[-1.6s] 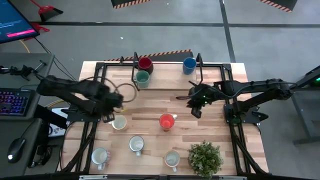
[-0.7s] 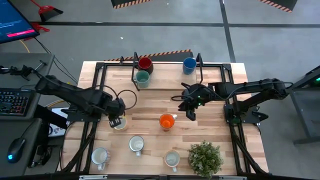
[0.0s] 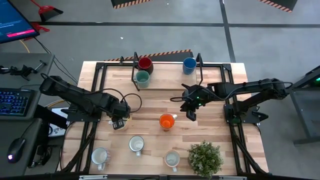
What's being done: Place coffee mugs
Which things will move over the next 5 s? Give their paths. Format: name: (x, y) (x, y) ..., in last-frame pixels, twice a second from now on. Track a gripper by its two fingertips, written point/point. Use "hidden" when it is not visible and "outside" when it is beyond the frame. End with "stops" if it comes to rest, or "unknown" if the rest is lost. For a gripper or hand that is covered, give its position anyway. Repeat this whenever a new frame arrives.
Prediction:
orange mug with white handle: (167, 122) (167, 122) (167, 122) (167, 122) (167, 122) (167, 122) (167, 122) (167, 122) (166, 120) (166, 107) (172, 83)
robot's left gripper: (118, 115)/(119, 118) (118, 112)/(119, 115) (115, 109)/(115, 112) (114, 108)/(114, 111) (114, 107)/(114, 110) (114, 107)/(114, 110) (114, 107)/(115, 110) (114, 107)/(114, 110) (114, 106)/(115, 109) stops
robot's right gripper: (180, 111)/(181, 109) (174, 116)/(174, 114) (165, 116)/(165, 112) (165, 117)/(165, 113) (165, 119)/(164, 114) (162, 121)/(161, 117) (162, 122)/(161, 118) (162, 122)/(161, 118) (161, 118)/(161, 117) (161, 97)/(161, 97) (171, 72)/(171, 72)

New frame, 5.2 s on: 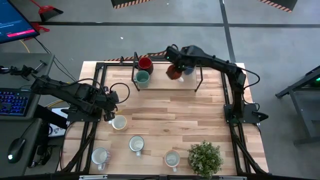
orange mug with white handle: (174, 73) (181, 78) (171, 82) (173, 82) (174, 82) (176, 82) (177, 82) (176, 81) stops
robot's right gripper: (178, 69)/(178, 69) (184, 74)/(184, 74) (173, 77)/(173, 77) (172, 77)/(172, 77) (173, 76)/(173, 76) (175, 77)/(175, 77) (176, 76)/(176, 76) (176, 76)/(176, 76) (175, 75)/(175, 75) (174, 73)/(175, 71) (174, 72)/(174, 70)

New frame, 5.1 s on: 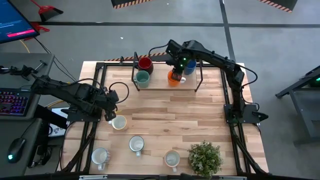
orange mug with white handle: (175, 79) (175, 79) (175, 78) (175, 76) (175, 74) (175, 71) (175, 71) (176, 70) (176, 67) stops
robot's right gripper: (175, 75)/(175, 73) (180, 86)/(180, 85) (176, 86)/(176, 86) (174, 82)/(174, 82) (173, 78)/(173, 78) (172, 77)/(172, 77) (172, 79)/(173, 79) (176, 77)/(176, 77) (175, 75)/(175, 75) stops

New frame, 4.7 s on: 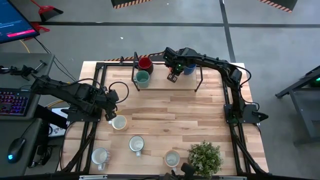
robot's left gripper: (115, 104)/(116, 106) (115, 104)/(116, 106) (115, 104)/(116, 106) (115, 104)/(116, 106) (115, 104)/(116, 106) (115, 104)/(116, 106) (116, 103)/(116, 106) (119, 110)/(120, 115) (121, 111)/(121, 118) (124, 113)/(123, 120) (124, 115)/(123, 118)
robot's right gripper: (175, 73)/(175, 73) (175, 72)/(175, 72) (174, 85)/(174, 85) (184, 103)/(184, 103) (191, 101)/(191, 101) (195, 99)/(195, 99) (188, 105)/(188, 105) (188, 101)/(188, 101) stops

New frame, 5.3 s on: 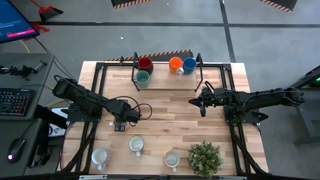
cream mug: (119, 123) (136, 112) (152, 95) (158, 85) (158, 80) stops
robot's left gripper: (123, 117)/(123, 118) (133, 111)/(133, 111) (154, 86)/(154, 86) (158, 79)/(158, 79) (155, 75)/(155, 75) stops

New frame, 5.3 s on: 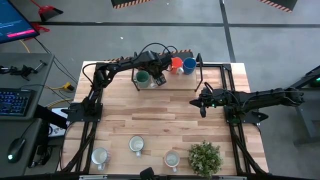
robot's left gripper: (157, 75)/(157, 75) (159, 75)/(159, 75) (159, 75)/(159, 76) (158, 75)/(159, 76) (158, 74)/(159, 76) (159, 72)/(161, 75) (159, 72)/(161, 75) (158, 67)/(161, 72) (165, 78)/(166, 83) (166, 83)/(167, 88) (166, 86)/(167, 90)

